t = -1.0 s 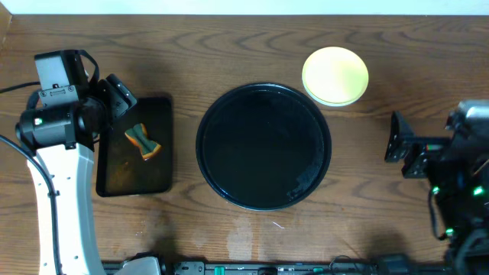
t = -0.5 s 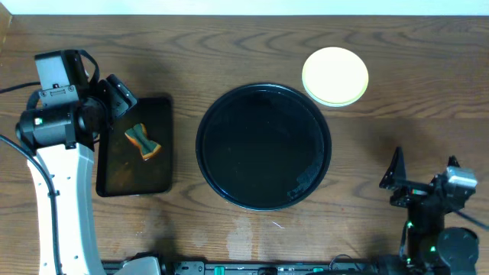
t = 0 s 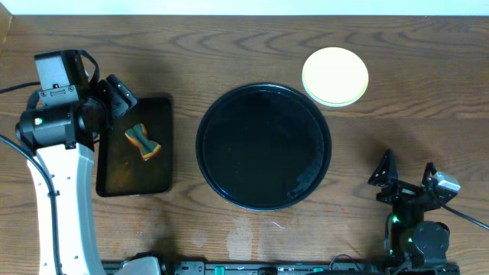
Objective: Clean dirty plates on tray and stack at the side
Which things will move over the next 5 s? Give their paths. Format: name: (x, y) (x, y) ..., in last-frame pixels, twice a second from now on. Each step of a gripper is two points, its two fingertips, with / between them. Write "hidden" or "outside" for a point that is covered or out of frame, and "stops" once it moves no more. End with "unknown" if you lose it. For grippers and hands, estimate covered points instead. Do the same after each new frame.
robot's left gripper: (97, 117)/(126, 93) (97, 117)/(126, 93) (97, 117)/(126, 93) (97, 117)/(126, 93) (97, 118)/(126, 93) (100, 128)/(131, 107) (90, 145)/(125, 127) (109, 161)/(145, 152) (115, 163)/(151, 156) (123, 159)/(158, 154) (125, 160)/(159, 154)

